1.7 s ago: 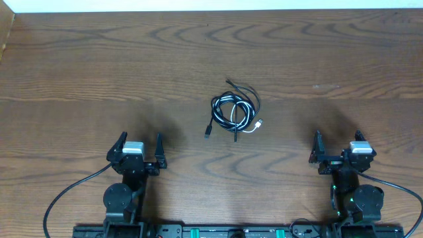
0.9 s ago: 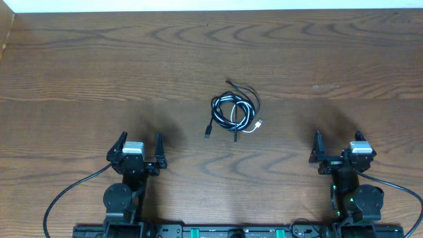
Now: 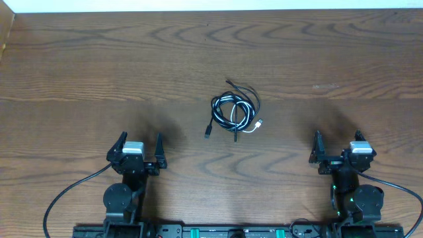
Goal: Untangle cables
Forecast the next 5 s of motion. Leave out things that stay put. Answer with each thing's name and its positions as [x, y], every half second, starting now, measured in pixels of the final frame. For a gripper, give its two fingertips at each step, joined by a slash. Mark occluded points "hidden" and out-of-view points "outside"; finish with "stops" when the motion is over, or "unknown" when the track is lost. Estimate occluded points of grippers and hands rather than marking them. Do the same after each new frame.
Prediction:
black cable: [234, 108] [234, 108] [234, 108] [234, 108] [234, 108] [234, 108] [234, 108] [233, 109] [228, 111] [218, 112] [219, 137]
white cable: [236, 114] [236, 114] [236, 114] [236, 114] [236, 114] [236, 114] [236, 114] [235, 113] [228, 112] [220, 112] [219, 138]
robot's left gripper: [127, 133]/[159, 135] [133, 132]/[165, 136] [134, 132]/[166, 135] [135, 132]/[165, 135] [135, 133]/[165, 135] [138, 140]/[167, 141] [138, 140]/[167, 141] [145, 140]/[172, 142] [146, 143]/[173, 145] [156, 142]/[180, 147] [186, 146]/[203, 173]
robot's right gripper: [317, 133]/[355, 132] [317, 133]/[355, 132] [307, 134]/[337, 132] [296, 141]/[316, 135] [291, 130]/[313, 125] [270, 121]/[293, 125] [253, 114]/[274, 120] [235, 116]/[255, 119] [241, 113]/[241, 113] [235, 108]/[235, 108] [244, 127]/[244, 127]

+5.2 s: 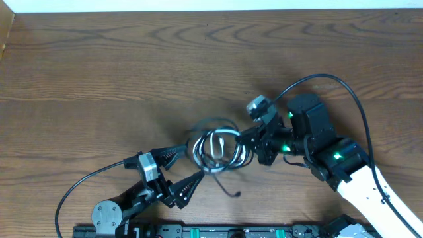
black cable: [221, 149] [205, 171] [200, 172] [205, 137] [208, 136] [214, 136] [217, 140] [211, 141] [207, 151] [204, 157] [202, 159]
white cable: [219, 150] [213, 168] [205, 173] [181, 133] [195, 132] [207, 132] [210, 136] [206, 138] [204, 152] [203, 159] [201, 163]
robot's left gripper: [187, 147]/[203, 173] [179, 143]/[199, 162] [175, 141]/[196, 158] [138, 134]/[163, 132] [150, 136]/[171, 136] [160, 144]/[184, 149] [159, 144]/[182, 148] [158, 144]/[182, 148] [160, 140]/[184, 146] [177, 149]/[197, 161] [164, 145]/[187, 151]
robot's right gripper: [237, 139]/[237, 139] [221, 163]/[221, 163] [214, 172]/[214, 172] [244, 158]/[244, 158] [262, 139]/[262, 139] [245, 143]/[274, 142] [229, 123]/[245, 129] [211, 134]/[211, 134] [209, 148]/[209, 148] [204, 156]/[204, 156] [205, 165]/[205, 165]

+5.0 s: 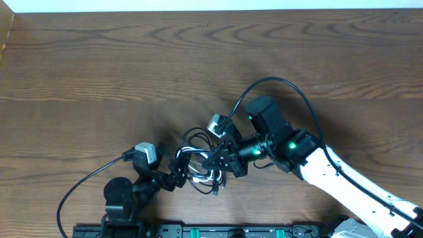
black cable: [202, 159] [204, 158] [235, 140] [216, 150] [208, 161] [207, 163] [208, 164] [210, 165] [210, 165] [213, 164] [220, 164]
white cable: [201, 163] [203, 160] [239, 142] [219, 153] [208, 164] [206, 165] [208, 165] [209, 165] [209, 165] [214, 164] [221, 162]
robot's left gripper: [164, 145]/[187, 151] [158, 146]/[182, 147] [129, 148]/[150, 136] [165, 143]/[188, 151] [173, 143]/[196, 157] [164, 136]/[190, 149] [146, 142]/[177, 136] [172, 146]/[197, 158] [177, 140]/[200, 154] [193, 147]/[213, 164] [187, 147]/[210, 160]
robot's right gripper: [205, 165]/[205, 165] [226, 158]/[226, 158] [276, 149]/[276, 149] [231, 149]/[231, 149] [222, 160]/[222, 160] [221, 161]/[222, 161] [221, 161]/[222, 160] [221, 162]/[222, 161] [221, 162]/[222, 161] [218, 160]/[219, 159] [219, 159]/[225, 154]

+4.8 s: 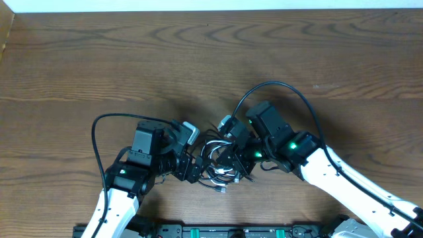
black cable: [218, 163] [222, 164] [226, 164] [228, 164] [230, 162] [231, 160] [226, 158] [212, 146] [208, 140] [213, 143] [215, 145]
white cable: [219, 162] [225, 161] [231, 160] [234, 159] [234, 156] [235, 154] [229, 152] [217, 139] [213, 133] [216, 138] [218, 141]
robot's left gripper: [188, 146]/[210, 161] [191, 139]/[213, 149] [207, 151]/[222, 159] [211, 152]/[222, 158] [218, 148]/[219, 149] [228, 148]/[229, 149] [210, 136]/[212, 136] [195, 134]/[196, 134] [181, 131]/[182, 131] [195, 135]/[196, 135] [197, 136]/[198, 136]
robot's right gripper: [218, 161]/[220, 158] [233, 149]/[244, 147] [247, 143]/[261, 144] [249, 147]/[263, 148] [245, 150]/[260, 150] [250, 146]/[250, 146] [238, 149]/[238, 149] [243, 149]/[243, 149] [259, 147]/[266, 144] [231, 131]/[254, 121] [239, 135]/[239, 135]

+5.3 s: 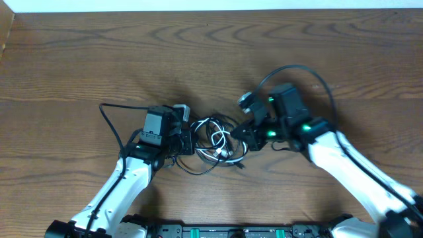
black cable: [215, 144] [220, 138] [225, 139] [224, 144] [228, 151] [235, 159] [238, 161] [240, 161] [241, 161] [242, 161] [245, 156]
white cable: [219, 141] [213, 135] [203, 134] [204, 136] [216, 141] [222, 144] [226, 145] [229, 146] [231, 146] [233, 145] [232, 138]
robot's left gripper: [196, 137]/[197, 137] [191, 139]/[192, 139] [179, 138]/[180, 137] [176, 137]/[177, 136] [198, 139]/[199, 139] [212, 140]/[213, 141] [220, 141]/[221, 142] [225, 144]/[225, 145] stops
robot's right gripper: [232, 133]/[232, 133] [262, 135]/[262, 135] [294, 142]/[294, 142] [290, 143]/[296, 143] [258, 142]/[265, 142] [236, 147]/[246, 145] [233, 149]/[242, 146] [238, 147]/[245, 145] [246, 141]/[253, 140] [254, 146]/[266, 143] [259, 147]/[259, 147]

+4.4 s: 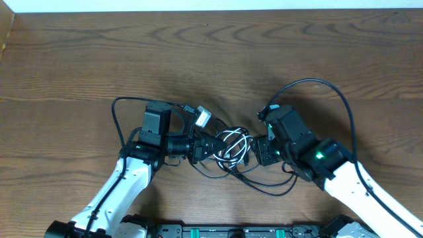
black cable: [241, 161] [244, 157] [247, 153] [247, 146] [245, 138] [242, 138] [237, 141] [226, 144] [224, 144] stops
white cable: [233, 146] [232, 139] [231, 133] [226, 122] [225, 110] [231, 110] [224, 121] [207, 134] [204, 138] [204, 138] [196, 134]
robot's left gripper: [225, 144]/[226, 145] [227, 146]/[227, 146] [223, 140]/[223, 141] [213, 129]/[214, 129] [218, 104]/[218, 104] [228, 114]/[228, 114] [221, 115]/[234, 123] [183, 149]/[207, 140] [173, 163]/[199, 153] [162, 159]/[190, 147] [150, 162]/[179, 151]
robot's right gripper: [253, 145]/[265, 142] [259, 147]/[259, 147] [284, 133]/[284, 133] [305, 152]/[305, 152] [292, 153]/[308, 155] [276, 148]/[294, 152] [269, 153]/[284, 156] [264, 150]/[285, 155] [244, 149]/[263, 154] [216, 159]/[236, 160] [199, 156]/[214, 162]

